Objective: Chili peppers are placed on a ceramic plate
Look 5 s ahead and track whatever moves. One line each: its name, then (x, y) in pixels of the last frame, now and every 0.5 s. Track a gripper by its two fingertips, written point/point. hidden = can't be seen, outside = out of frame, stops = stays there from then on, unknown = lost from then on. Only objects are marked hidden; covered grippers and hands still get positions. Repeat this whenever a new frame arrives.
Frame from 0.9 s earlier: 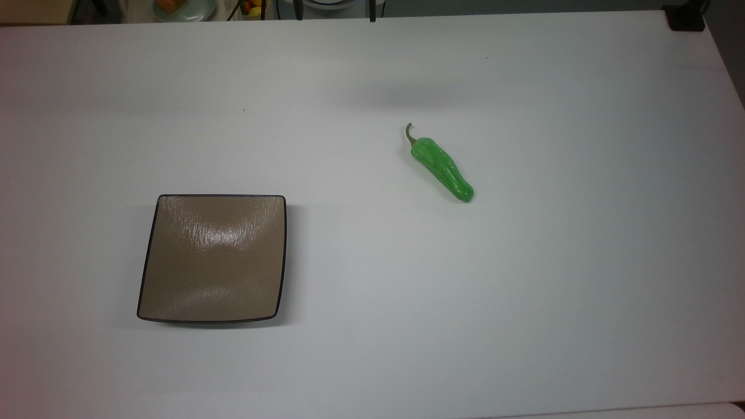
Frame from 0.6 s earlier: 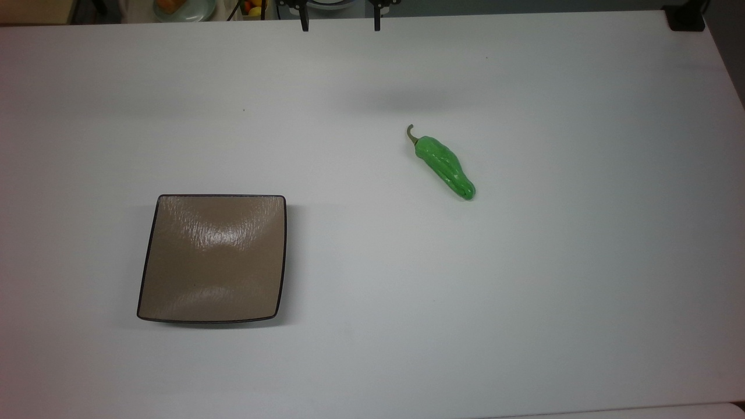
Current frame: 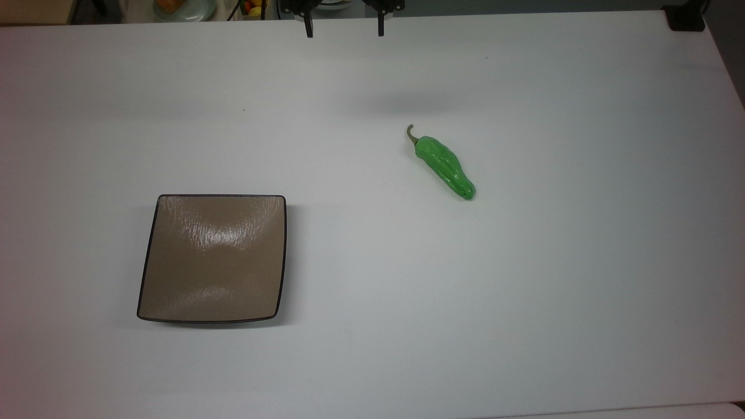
green chili pepper: (443, 165) (443, 165) (443, 165) (443, 165) (443, 165) (443, 165) (444, 165) (449, 164) (445, 164) (411, 162) (336, 145)
gripper: (312, 32)/(377, 31) (325, 48)/(385, 34) (377, 86)/(429, 67) (395, 127)/(442, 107) (416, 151)/(460, 129) (425, 171)/(467, 151) (431, 170)/(469, 150) (439, 169)/(455, 160) (440, 171)/(456, 162) (399, 166)/(420, 158) (322, 142)/(346, 137)

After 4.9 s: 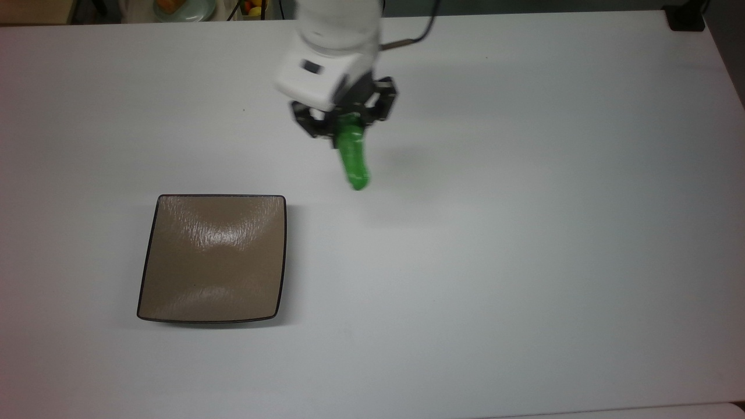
green chili pepper: (349, 141) (260, 171) (208, 217) (204, 253) (210, 268) (214, 270) (216, 271) (210, 269) stops
gripper: (335, 143)/(359, 137) (248, 167)/(273, 164) (196, 216)/(222, 215) (195, 255)/(219, 255) (201, 267)/(224, 267) (205, 269)/(228, 268) (207, 270)/(230, 269) (198, 271)/(239, 269) (180, 246)/(241, 245) (196, 61)/(264, 64) (292, 17)/(358, 15)

